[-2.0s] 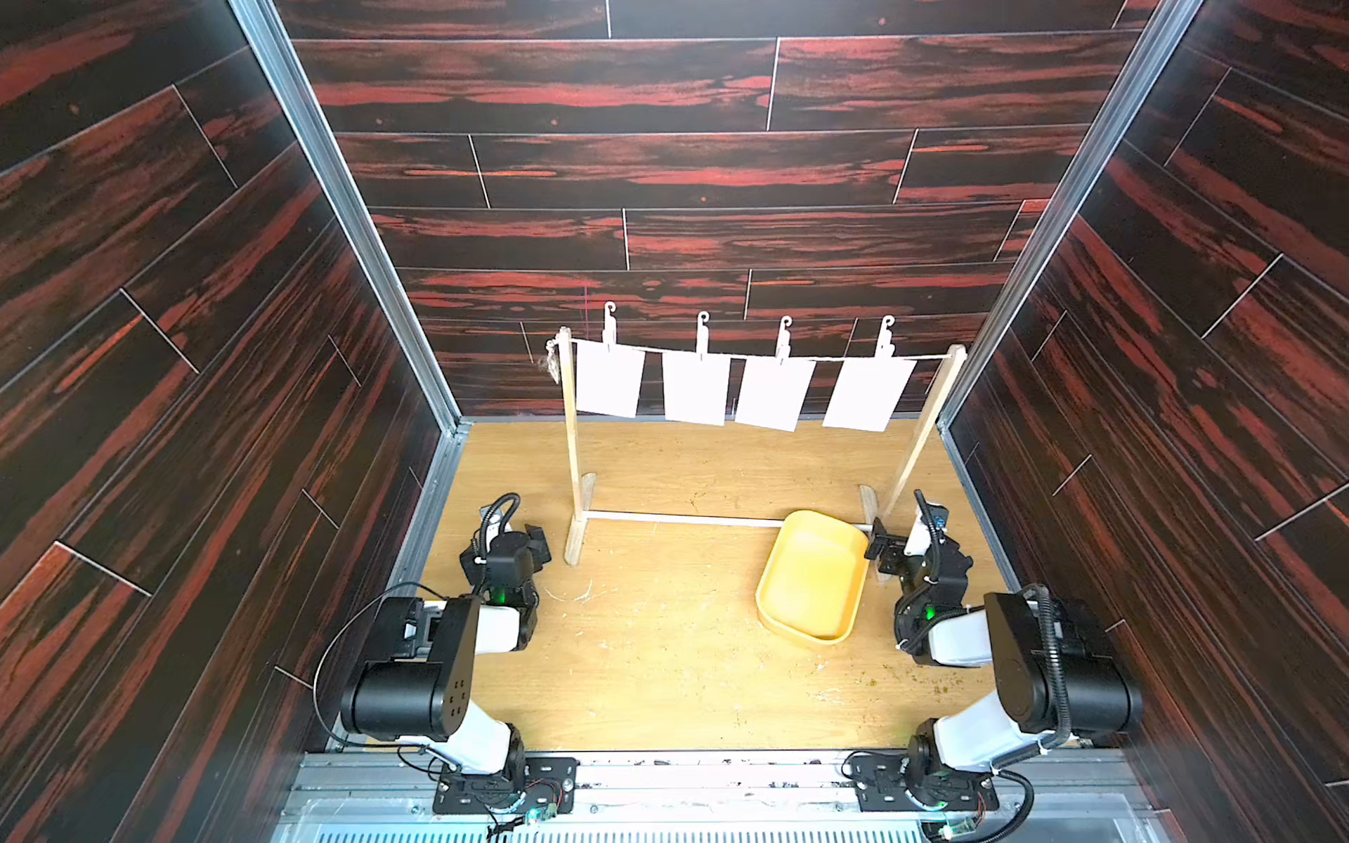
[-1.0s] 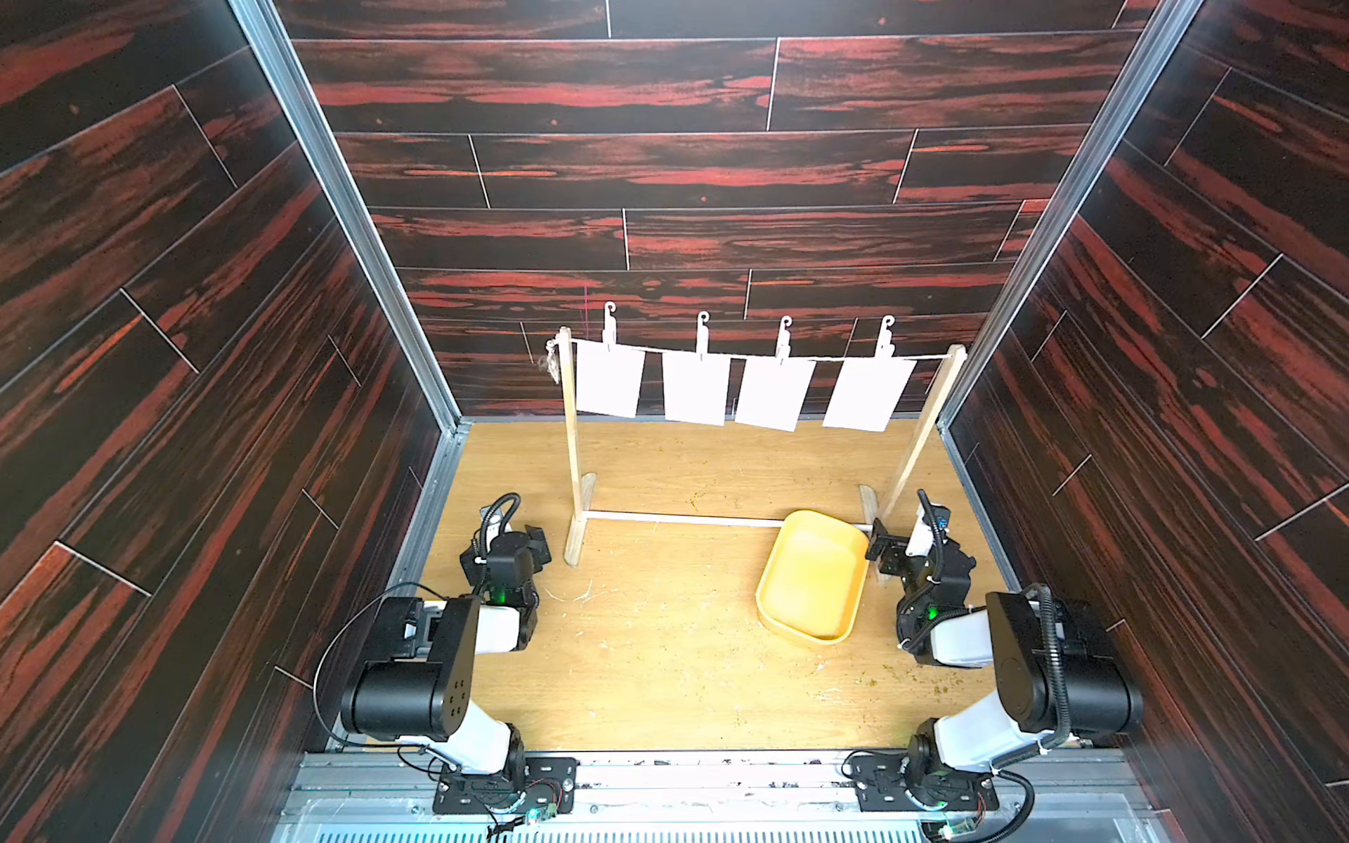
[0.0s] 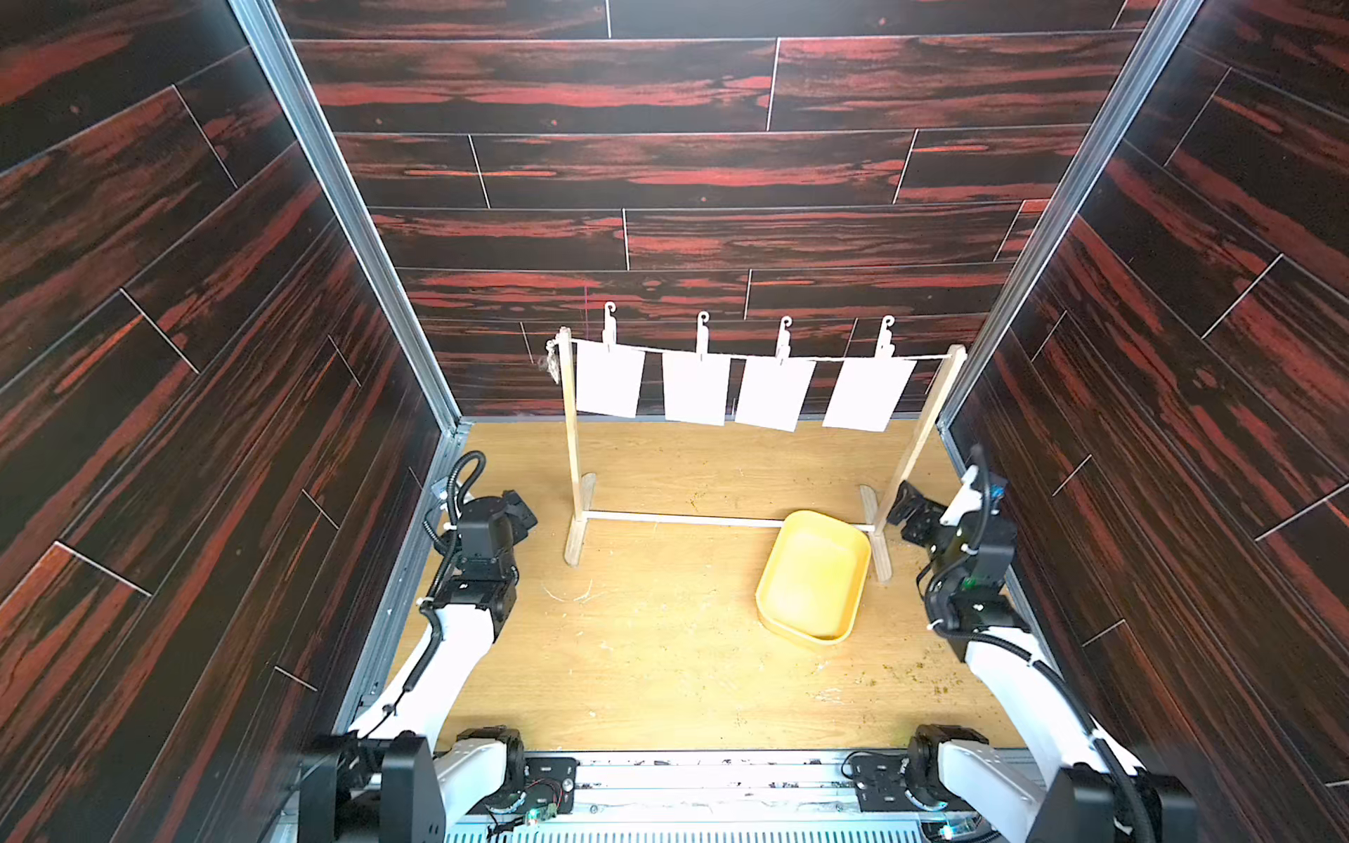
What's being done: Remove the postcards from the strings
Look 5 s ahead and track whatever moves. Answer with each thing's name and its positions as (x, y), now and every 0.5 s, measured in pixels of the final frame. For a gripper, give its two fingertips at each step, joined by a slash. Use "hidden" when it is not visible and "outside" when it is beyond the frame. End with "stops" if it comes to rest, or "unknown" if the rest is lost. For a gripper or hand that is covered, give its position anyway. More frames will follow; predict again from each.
robot's left gripper: (460, 526)/(507, 495) (570, 517)/(609, 502) (687, 483)/(737, 486) (778, 436)/(824, 445) (822, 407)/(869, 415) (847, 429)/(869, 436) (865, 430)/(874, 433) (858, 432)/(859, 432) (848, 421)/(849, 421) stops
robot's right gripper: (903, 482)/(948, 506) (905, 474)/(937, 502) (913, 427)/(948, 453) (927, 359)/(962, 380) (922, 358)/(953, 376) (919, 354)/(950, 372) (915, 343)/(943, 358) (907, 306)/(931, 308) (883, 314)/(899, 315) (873, 320)/(887, 319) (862, 323)/(873, 318)

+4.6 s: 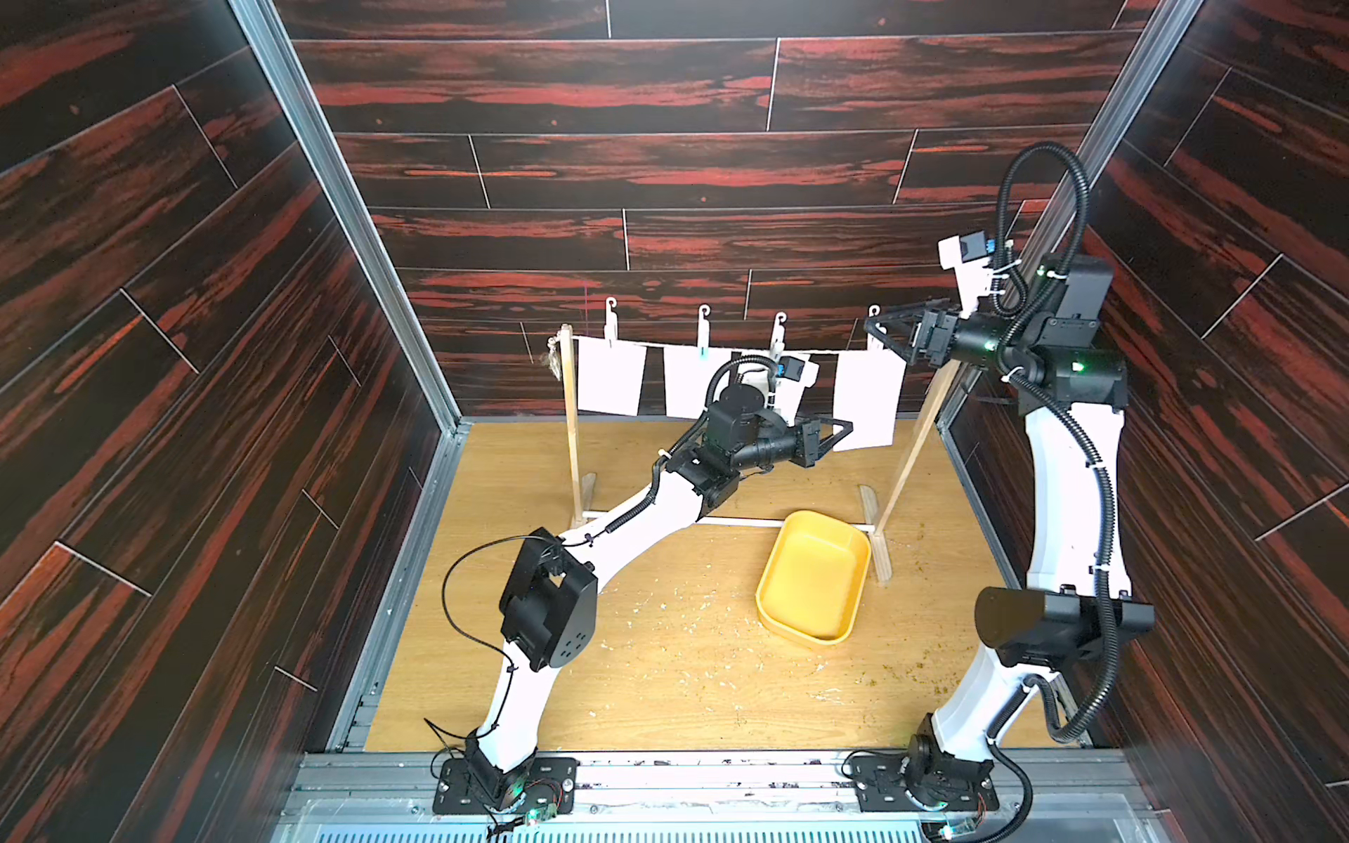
white postcard: (769, 386) (769, 383) (769, 379) (769, 377) (769, 375) (769, 375) (769, 370) (769, 354) (769, 341) stops
robot's right gripper: (867, 320)/(882, 319) (860, 327)/(871, 322) (858, 338)/(865, 331) (860, 337)/(865, 330) (861, 336)/(863, 332) (860, 336)/(862, 333) stops

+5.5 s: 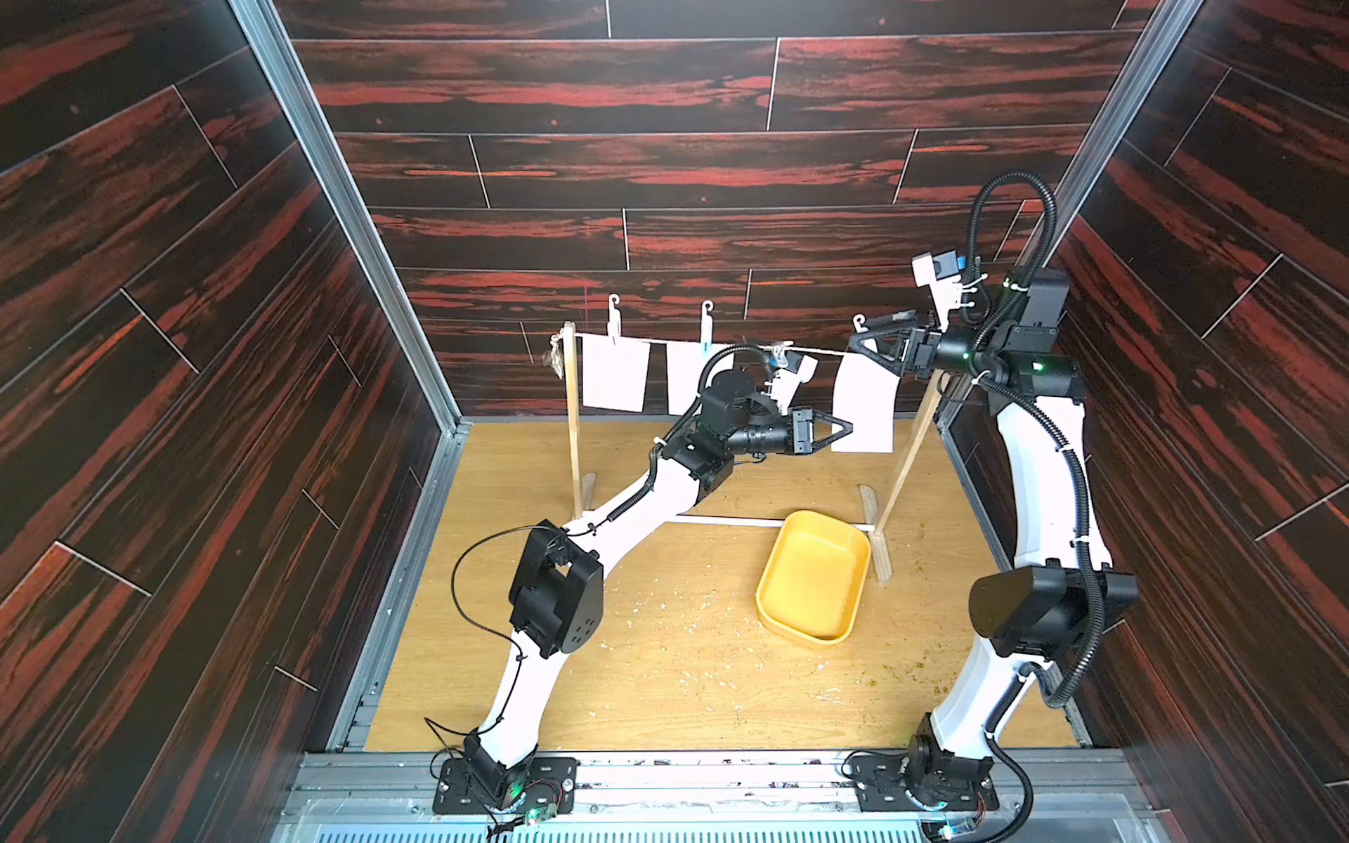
white postcard: (864, 403) (862, 403) (863, 405) (865, 406) (868, 410) (862, 419) (854, 423) (849, 430) (843, 447) (829, 468) (794, 498)
white clothespin: (866, 341) (866, 344) (866, 344) (866, 347) (864, 351) (863, 354) (867, 352) (873, 350) (886, 338) (904, 336) (899, 394)
white postcard: (771, 348) (769, 345) (769, 341) (768, 340) (771, 352) (770, 371) (770, 383) stops
robot's left gripper: (850, 426)/(851, 426) (850, 427)/(850, 427) (851, 428)/(851, 428) (852, 428)/(852, 428) (850, 432)/(851, 432) (842, 437)/(842, 437) (836, 448)/(836, 448) (835, 453)/(836, 453) (833, 467)/(834, 467) (818, 490)/(819, 490) (788, 520)/(788, 520)
robot's right gripper: (850, 339)/(851, 334) (851, 340)/(851, 335) (850, 340)/(851, 335) (848, 338)/(849, 334) (846, 337)/(846, 334) (843, 339)/(843, 337) (849, 333)/(851, 331) (859, 329)/(862, 327) (878, 309)/(882, 308) (898, 299)/(903, 296) (889, 369)/(894, 366)

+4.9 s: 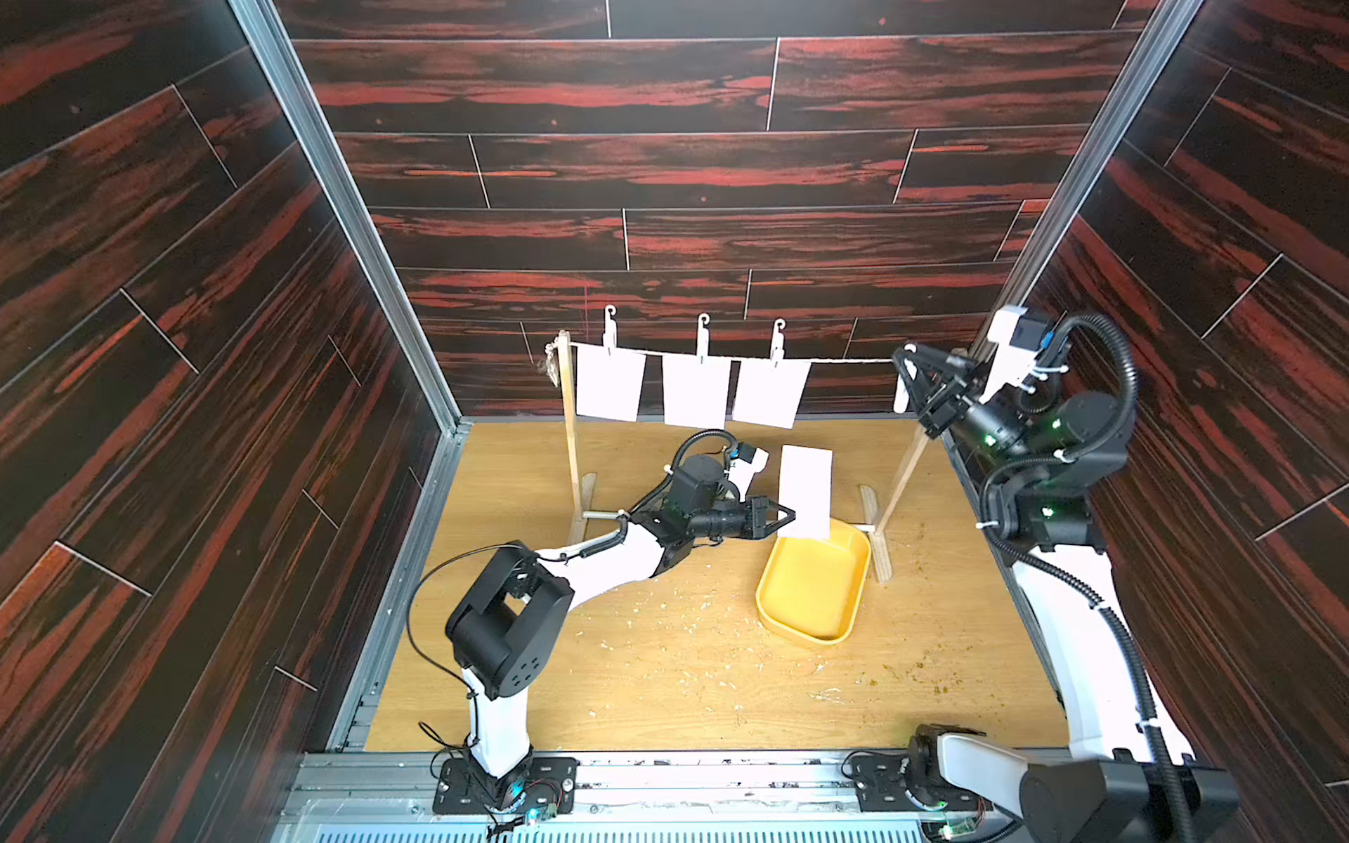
white postcard: (805, 493) (721, 527) (654, 572) (639, 599) stops
white clothespin: (904, 381) (862, 478) (825, 528) (814, 551) (805, 569) (792, 580) stops
robot's left gripper: (794, 515)/(795, 515) (716, 550)/(717, 550) (649, 598)/(650, 597) (609, 630)/(633, 617) (590, 599)/(618, 585) (630, 547)/(660, 536) (684, 478)/(719, 472) (717, 417)/(755, 415) (731, 417)/(769, 421) (755, 413)/(774, 419) (767, 423)/(770, 424)
robot's right gripper: (893, 354)/(898, 351) (847, 452)/(852, 449) (808, 504)/(813, 502) (794, 528)/(801, 527) (787, 550)/(798, 552) (789, 532)/(812, 535) (797, 506)/(825, 499) (800, 515)/(825, 504) stops

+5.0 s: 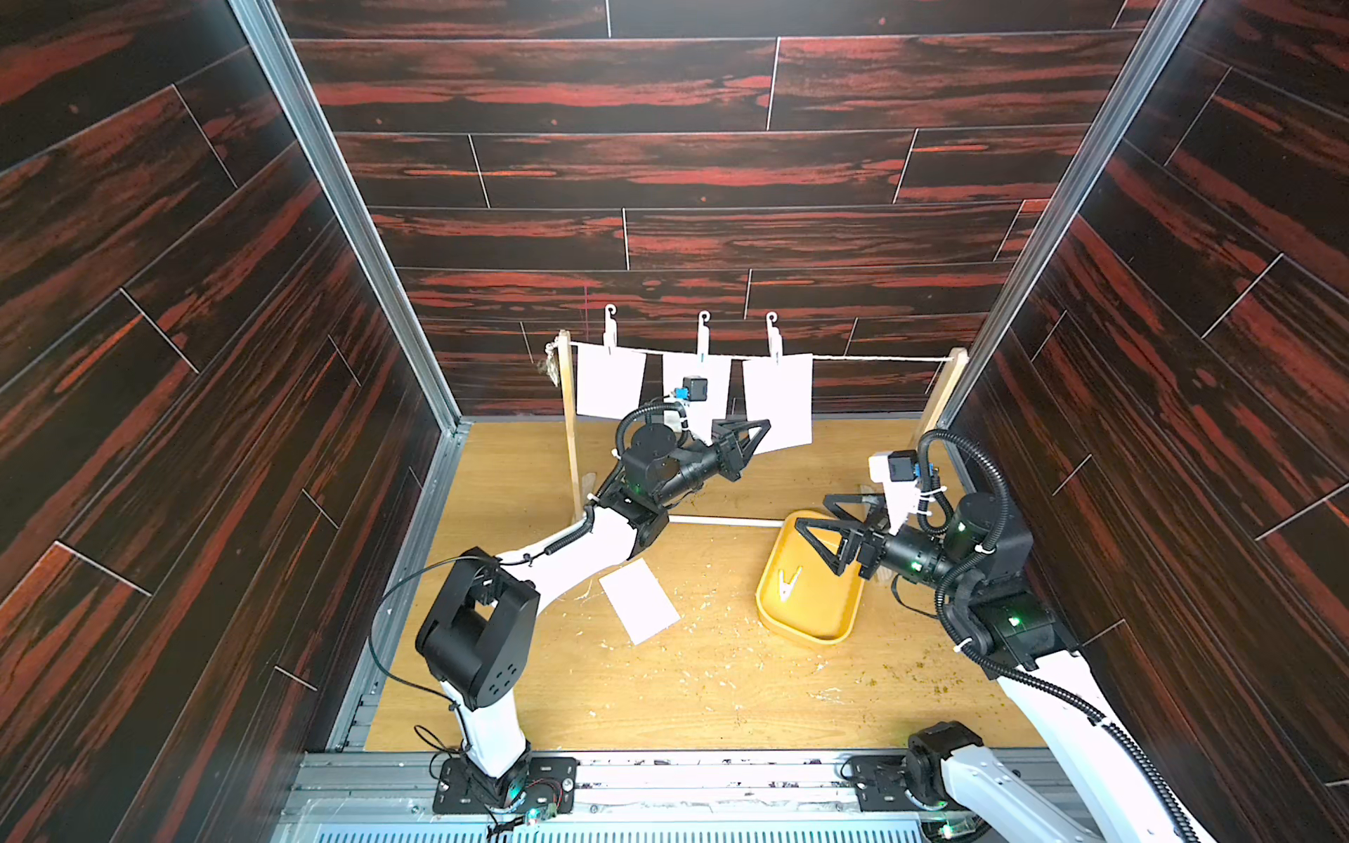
robot's right gripper: (797, 522)/(819, 507) (798, 463)/(821, 447) (813, 364)/(832, 356) (801, 326)/(811, 327) (773, 332)/(778, 332) (765, 346)/(767, 344) (765, 350)/(767, 347) (767, 348)/(767, 346) (767, 348)/(768, 346) (768, 345)/(769, 344) (774, 336)/(776, 335)

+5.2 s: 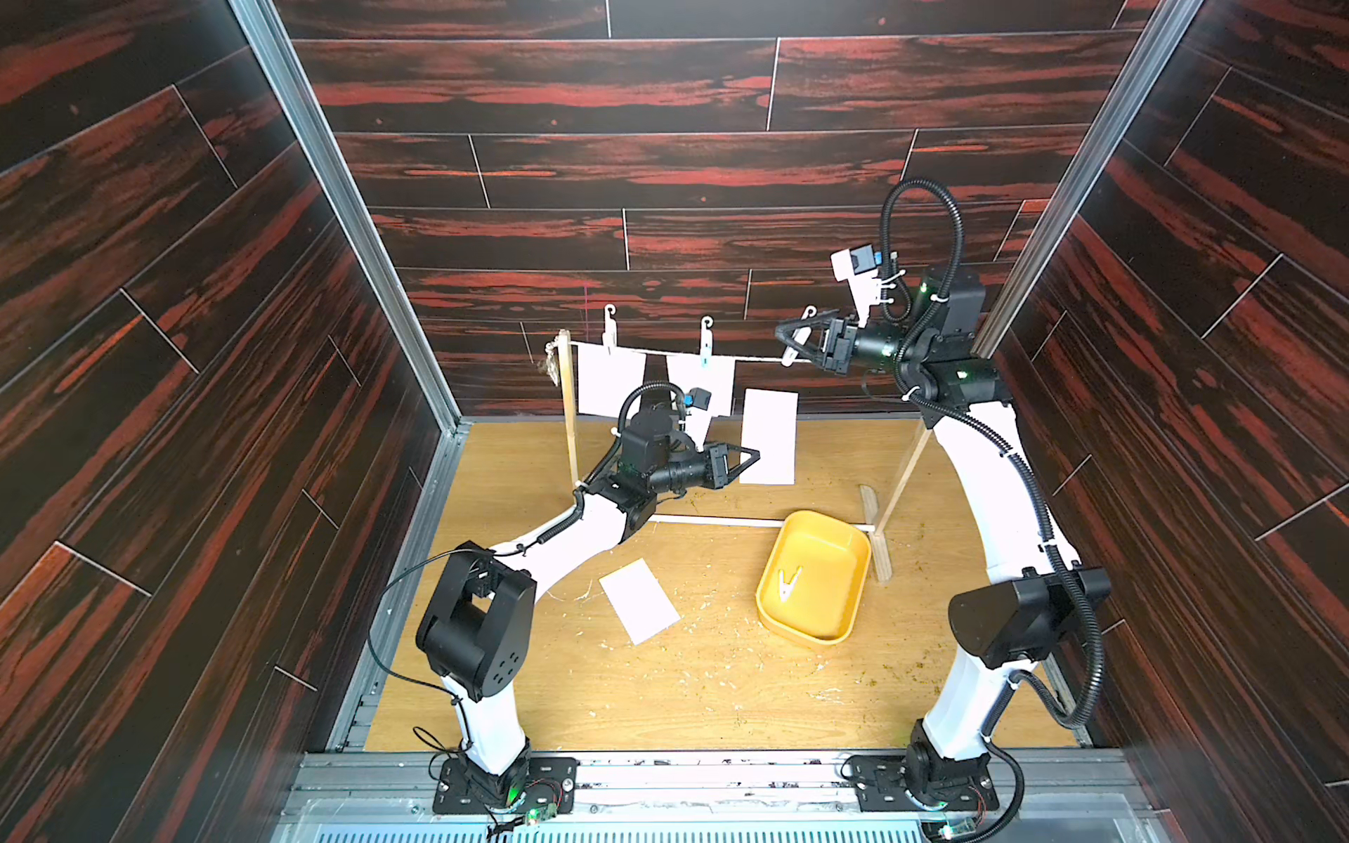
white postcard: (769, 436) (751, 477) (711, 531) (675, 580) (672, 591) stops
white clothespin: (799, 337) (802, 335) (804, 336) (805, 336) (817, 330) (836, 346) (847, 446) (827, 533) (814, 578) (806, 592) (799, 599)
robot's left gripper: (759, 455)/(759, 455) (744, 490)/(744, 490) (707, 556)/(707, 556) (669, 595)/(673, 594) (641, 601)/(665, 592) (627, 583)/(656, 575) (650, 557)/(680, 553) (677, 558)/(706, 557) (685, 562)/(713, 563) (686, 562)/(714, 562) (676, 554)/(708, 554)
robot's right gripper: (776, 332)/(779, 331) (778, 331)/(781, 330) (779, 332)/(782, 330) (781, 331)/(784, 329) (786, 321)/(789, 319) (811, 331)/(815, 328) (825, 437)/(830, 433) (804, 529)/(809, 530) (796, 573)/(802, 576) (790, 572)/(809, 580) (794, 542)/(822, 548)

